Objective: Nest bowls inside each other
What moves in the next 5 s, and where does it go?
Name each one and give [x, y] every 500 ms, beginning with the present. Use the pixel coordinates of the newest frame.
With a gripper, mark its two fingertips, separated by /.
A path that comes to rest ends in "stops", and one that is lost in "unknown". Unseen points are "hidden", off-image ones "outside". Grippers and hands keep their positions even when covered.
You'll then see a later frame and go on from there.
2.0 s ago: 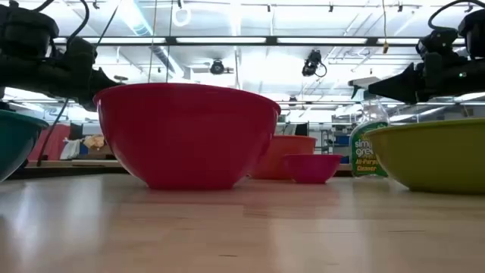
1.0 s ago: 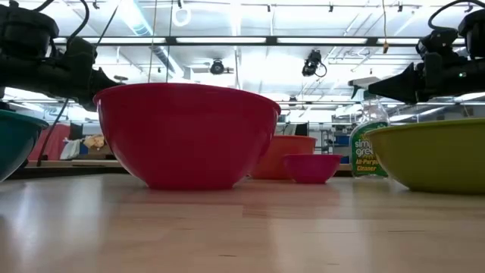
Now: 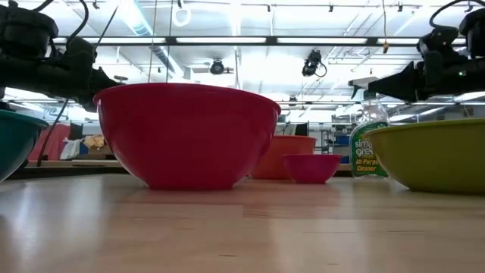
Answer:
large red bowl: [187, 136] [187, 136] [187, 136] [187, 136] [187, 136] [187, 136] [187, 136] [187, 136] [187, 136] [203, 136] [196, 135]
orange bowl: [274, 157] [274, 157] [274, 157] [274, 157] [274, 157] [274, 157] [279, 157] [258, 79] [234, 43] [210, 102] hidden
small pink bowl: [312, 168] [312, 168] [312, 168] [312, 168] [312, 168] [312, 168] [330, 168] [338, 169] stops
robot's left gripper: [136, 98]/[137, 94] [131, 42]/[129, 29] [130, 39]/[126, 25] [145, 54]/[148, 43] [159, 77]/[166, 70] [153, 83]/[162, 76] [151, 86]/[160, 80] [153, 73]/[161, 66] [149, 72]/[157, 65] [154, 70]/[161, 62] [157, 58]/[161, 45]
robot's right gripper: [368, 86]/[368, 88] [393, 16]/[390, 26] [389, 24]/[387, 35] [338, 69]/[343, 76] [315, 123]/[329, 131] [301, 143]/[318, 154] [306, 148]/[309, 150] [274, 109]/[275, 110] [247, 76]/[248, 78] [232, 78]/[239, 97] [361, 77]/[362, 89]

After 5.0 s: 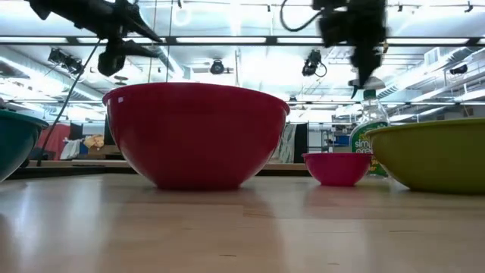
large red bowl: [196, 135] [196, 135] [196, 135] [196, 135] [198, 134] [201, 134] [213, 133] [217, 133] stops
lime green bowl: [455, 155] [455, 155] [458, 157] [400, 73] [320, 69] [238, 90] hidden hidden hidden hidden hidden
robot's left gripper: [157, 58]/[161, 45] [151, 86]/[157, 76] [152, 85]/[158, 74] [170, 60]/[174, 47] [170, 59]/[174, 45] [166, 66]/[171, 54] [140, 83]/[145, 73] [141, 77]/[146, 66] [132, 84]/[139, 67] [18, 79]/[17, 54] outside
robot's right gripper: [361, 77]/[362, 89] [423, 137]/[419, 141] [434, 158]/[434, 158] [380, 100]/[379, 100] [316, 81]/[317, 83] [244, 109]/[244, 110] [238, 108]/[243, 117] [291, 99]/[295, 105] [328, 134]/[329, 140] [310, 93]/[312, 100] [304, 86]/[306, 94]

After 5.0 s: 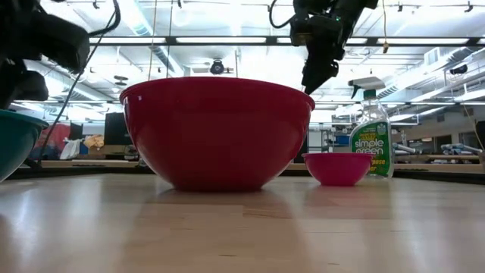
teal bowl: [2, 146] [4, 146] [6, 146] [106, 129] [206, 113] hidden hidden hidden hidden hidden hidden
small pink bowl: [338, 169] [338, 169] [338, 169] [338, 169] [338, 169] [338, 169] [338, 169] [349, 168] [330, 79] hidden hidden
robot's left gripper: outside outside outside [137, 37]/[137, 36] [203, 107]/[203, 106] [210, 107]/[217, 95] [194, 46]/[199, 36] [163, 46]/[167, 36] [163, 31]/[167, 21] [164, 29]/[168, 18] [161, 34]/[166, 21]
robot's right gripper: [304, 86]/[306, 94] [304, 86]/[306, 94] [303, 86]/[306, 94] [311, 83]/[313, 92] [328, 114]/[330, 121] [339, 135]/[340, 142] [344, 153]/[345, 158] [350, 163]/[350, 164] [331, 86]/[331, 86] [248, 82]/[248, 84] [241, 109]/[244, 117]

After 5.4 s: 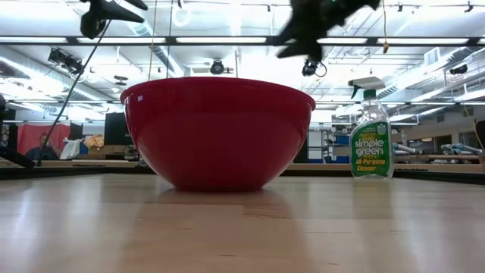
robot's left gripper: [145, 23]/[149, 12] [153, 8]/outside [149, 3]/outside [147, 4]/outside [143, 1]/outside [146, 37]/[146, 36] [141, 54]/[141, 54] [134, 70]/[134, 70] [130, 97]/[130, 97] stops
robot's right gripper: [270, 46]/[274, 57] [276, 67]/[279, 76] [249, 131]/[249, 132] [253, 85]/[255, 88] [292, 42]/[294, 51] [346, 53]/[347, 64] [362, 69]/[362, 80] [371, 71]/[370, 79] [368, 90]/[369, 96] [368, 92]/[369, 92] [368, 92]/[369, 92]

